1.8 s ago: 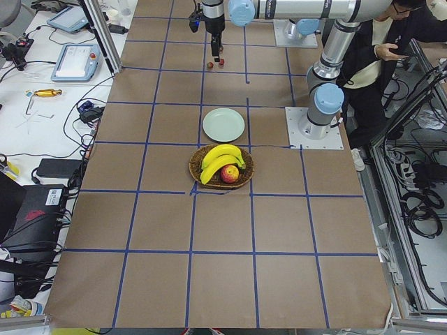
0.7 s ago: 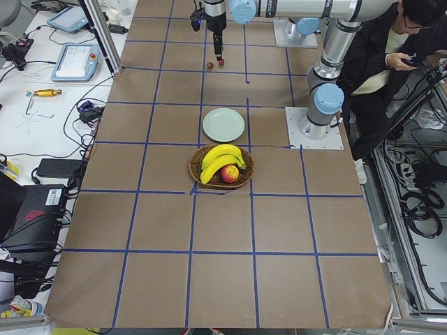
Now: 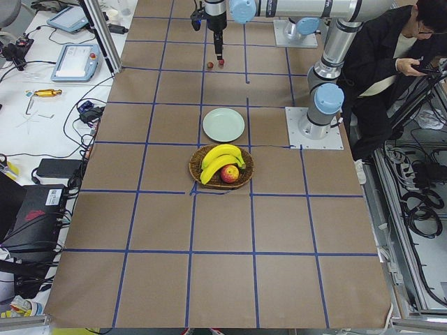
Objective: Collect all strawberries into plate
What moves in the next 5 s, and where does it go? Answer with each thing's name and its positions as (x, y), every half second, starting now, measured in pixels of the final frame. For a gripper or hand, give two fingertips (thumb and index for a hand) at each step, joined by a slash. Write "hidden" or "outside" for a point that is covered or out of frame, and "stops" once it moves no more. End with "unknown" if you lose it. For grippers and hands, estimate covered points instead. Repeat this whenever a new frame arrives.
smartphone: (424, 69) (433, 86) (438, 97) (435, 94) (429, 88) (421, 80) (425, 84) (422, 83) (411, 76) (403, 71) (394, 67)
hand on the left: (419, 62)/(426, 74) (429, 79)/(434, 91) (434, 88)/(438, 102) (431, 86)/(434, 99) (425, 80)/(427, 93) (418, 73)/(421, 86) (421, 77)/(423, 90) (418, 75)/(420, 89) (407, 67)/(407, 79) (398, 63)/(398, 75) (390, 60)/(390, 71)
robot's right gripper: outside outside outside outside outside (220, 1)/outside (217, 14)/(215, 5) (216, 36)/(215, 26) (219, 48)/(219, 38) (222, 51)/(223, 41) (222, 52)/(223, 44)

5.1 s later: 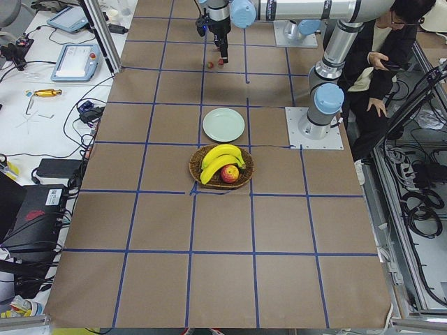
red strawberry: (219, 48) (216, 46) (213, 45) (211, 49) (213, 66) (216, 73) (217, 76) stops
smartphone: (392, 66) (393, 69) (394, 72) stops
hand on the left: (388, 59)/(388, 70) (390, 62)/(389, 73) (392, 65)/(391, 75) stops
robot's right gripper: (222, 51)/(223, 45) (219, 47)/(219, 44) (212, 39)/(213, 35) (216, 52)/(216, 49) (218, 70)/(218, 68) (219, 78)/(219, 75) (219, 77)/(219, 72) (218, 64)/(216, 54) (221, 59)/(217, 49) (228, 63)/(223, 54) (229, 66)/(224, 57)

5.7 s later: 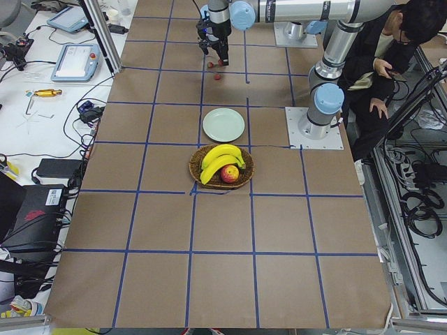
red strawberry: (221, 62) (217, 57) (213, 52) (213, 56) (217, 67) (218, 72) (220, 76) (221, 80) (222, 82) stops
robot's right gripper: (226, 66)/(224, 62) (222, 63)/(220, 60) (218, 57)/(216, 54) (218, 60)/(216, 57) (222, 72)/(221, 68) (224, 80)/(223, 76) (226, 83)/(225, 80) (228, 84)/(225, 79) (227, 81)/(222, 72) (219, 59)/(213, 49) (215, 54)/(208, 45)

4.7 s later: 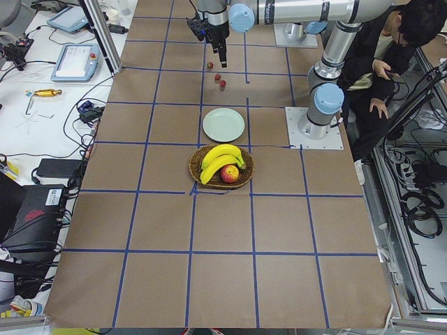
red strawberry: (210, 65) (210, 65) (210, 65) (210, 64) (207, 61) (205, 57) (204, 55) (205, 61) (207, 70) (210, 78) (210, 79)
hand on the right: (370, 112)/(381, 119) (370, 112)/(381, 119) (370, 112)/(381, 119) (370, 112)/(381, 119) (370, 112)/(381, 119) (370, 112)/(381, 119) (370, 112)/(381, 119) (377, 100)/(386, 108) (387, 83)/(394, 92) (396, 68)/(401, 79) (395, 68)/(400, 79)
robot's left gripper: (225, 68)/(224, 56) (225, 69)/(224, 57) (226, 71)/(225, 59) (226, 71)/(225, 59) (226, 71)/(225, 59) (226, 71)/(225, 59) (225, 71)/(224, 59) (224, 75)/(223, 63) (223, 81)/(221, 68) stops
robot's right gripper: (216, 54)/(210, 45) (215, 57)/(208, 49) (215, 65)/(209, 57) (215, 68)/(210, 61) (214, 68)/(212, 65) (211, 64)/(209, 61) (208, 58)/(206, 54) (209, 65)/(208, 61) (211, 76)/(210, 72) (214, 82)/(213, 79) (216, 85)/(213, 79)

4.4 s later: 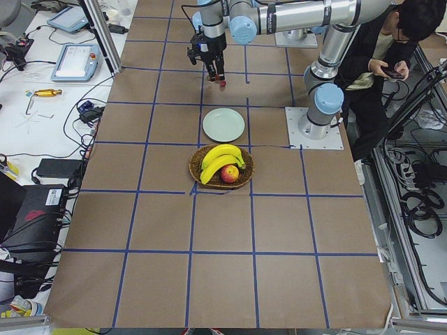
hand on the left: (388, 65)/(391, 78) (388, 65)/(391, 78) (388, 65)/(390, 77) (387, 66)/(387, 78) (385, 69)/(382, 80) stops
hand on the right: (396, 68)/(402, 79) (395, 68)/(400, 79) (394, 68)/(399, 79) (386, 82)/(390, 92) (373, 107)/(377, 114) stops
robot's left gripper: (223, 81)/(221, 68) (223, 81)/(222, 69) (223, 81)/(221, 69) (221, 82)/(219, 70) (215, 80)/(212, 68) (207, 79)/(204, 67) (204, 79)/(200, 68) (206, 81)/(202, 70) (208, 85)/(205, 74) (211, 86)/(207, 76) (210, 85)/(209, 79)
robot's right gripper: (214, 82)/(212, 79) (216, 85)/(213, 80) (215, 82)/(210, 73) (213, 62)/(209, 53) (214, 28)/(210, 19) (213, 9)/outside (214, 4)/outside (216, 6)/outside (217, 8)/outside stops

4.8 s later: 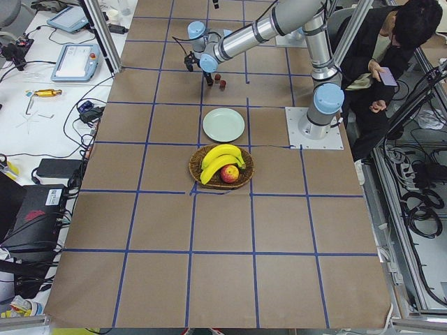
red strawberry: (210, 81) (210, 80) (210, 79) (213, 93) (217, 111) (219, 120) (220, 121) stops
smartphone: (388, 76) (388, 76) (388, 76) (388, 76) (388, 77) (387, 77) (387, 77) (386, 77) (391, 72) (396, 66) (404, 66)
hand on the left: (384, 72)/(380, 82) (384, 72)/(380, 82) (384, 71)/(380, 82) (384, 71)/(380, 82) (385, 71)/(381, 82) (384, 71)/(380, 82) (384, 72)/(379, 82) (383, 72)/(379, 82) (386, 68)/(384, 78) (391, 62)/(391, 72) (398, 62)/(400, 72)
robot's left gripper: (211, 86)/(208, 78) (211, 84)/(210, 80) (210, 82)/(209, 78) (209, 96)/(209, 92) (214, 118)/(215, 113) (218, 125)/(219, 120) (213, 124)/(214, 112) (208, 118)/(210, 106) (205, 108)/(205, 96) (207, 93)/(206, 81) (213, 85)/(212, 72)

